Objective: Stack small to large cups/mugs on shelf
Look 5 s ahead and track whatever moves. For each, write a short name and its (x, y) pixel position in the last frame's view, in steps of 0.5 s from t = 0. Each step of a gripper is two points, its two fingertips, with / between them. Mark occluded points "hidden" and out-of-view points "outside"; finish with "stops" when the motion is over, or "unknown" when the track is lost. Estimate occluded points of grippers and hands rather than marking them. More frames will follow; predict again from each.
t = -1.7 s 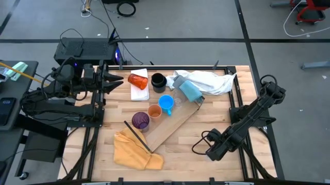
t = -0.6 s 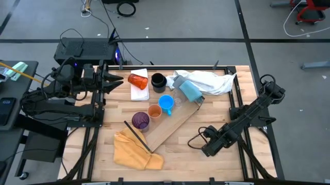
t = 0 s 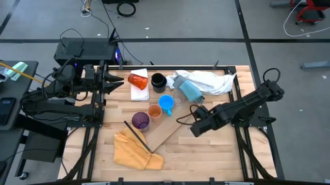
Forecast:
clear plastic cup: (194, 132) (193, 122) (192, 113) (188, 110) stops
robot's right gripper: (201, 125)/(201, 125) (196, 112)/(196, 112) (197, 109)/(197, 109) (193, 106)/(193, 106) (192, 104)/(192, 104) (193, 105)/(193, 105) (193, 105)/(193, 105) (191, 106)/(192, 105) (189, 105)/(190, 104) (167, 96)/(167, 94) (166, 93)/(166, 91)

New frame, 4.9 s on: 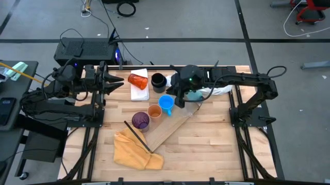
robot's right gripper: (166, 93)/(166, 91) (165, 87)/(165, 86) (166, 86)/(166, 85) (166, 85)/(166, 84) (165, 86)/(165, 85) (166, 80)/(167, 77) (160, 74)/(162, 72) (161, 75)/(163, 73) (159, 76)/(161, 74) (160, 78)/(162, 76) (158, 78)/(158, 77)

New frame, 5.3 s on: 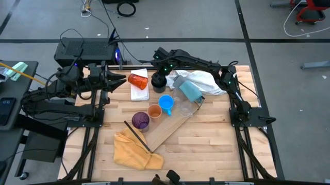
black cup: (158, 81) (158, 80) (158, 80) (158, 80) (158, 80) (155, 81) (160, 73) (176, 89) (197, 129) (199, 137) (198, 138)
robot's right gripper: (158, 77)/(158, 77) (157, 72)/(159, 70) (161, 73)/(164, 70) (160, 76)/(163, 73) (161, 77)/(161, 76) (160, 71)/(160, 71) (165, 63)/(165, 63) (178, 74)/(178, 74) (198, 119)/(198, 119) (200, 131)/(200, 131) (199, 131)/(199, 131)

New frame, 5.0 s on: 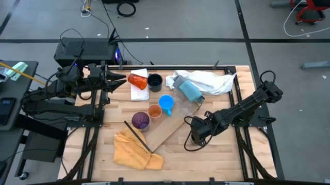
dark gray mug: (155, 83) (155, 83) (155, 83) (155, 83) (155, 83) (155, 83) (155, 83) (155, 83) (156, 81) (164, 80) (175, 79)
robot's right gripper: (199, 131)/(199, 131) (199, 134)/(201, 129) (180, 102)/(183, 97) (161, 71)/(165, 69) (156, 70)/(159, 67) (159, 76)/(162, 73) (159, 77)/(163, 74) (158, 80)/(162, 77) (161, 78)/(161, 78) (162, 71)/(162, 71) (177, 70)/(177, 70)

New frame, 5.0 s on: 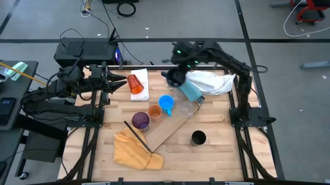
dark gray mug: (175, 79) (181, 118) (179, 119) (177, 120) stops
robot's right gripper: (177, 70)/(177, 70) (181, 107)/(181, 106) (174, 113)/(174, 113) (171, 113)/(171, 112) (172, 118)/(172, 117) (171, 117)/(171, 117) (173, 117)/(172, 117) (172, 115)/(171, 115) stops

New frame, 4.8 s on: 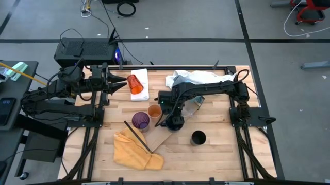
robot's left gripper: (127, 79)/(127, 83) (127, 79)/(127, 83) (127, 79)/(127, 83) (127, 79)/(127, 83) (127, 79)/(127, 83) (127, 79)/(127, 83) (127, 79)/(127, 83) (127, 79)/(127, 83) (129, 79)/(130, 82) (141, 81)/(143, 84) (142, 76)/(144, 82)
robot's right gripper: (173, 115)/(173, 114) (174, 114)/(174, 113) (175, 114)/(174, 111) (175, 113)/(174, 110) (176, 113)/(176, 110) (177, 113)/(176, 109) (176, 113)/(175, 109) (181, 129)/(179, 125) (173, 132)/(172, 128) (172, 128)/(172, 124) (175, 130)/(174, 125)

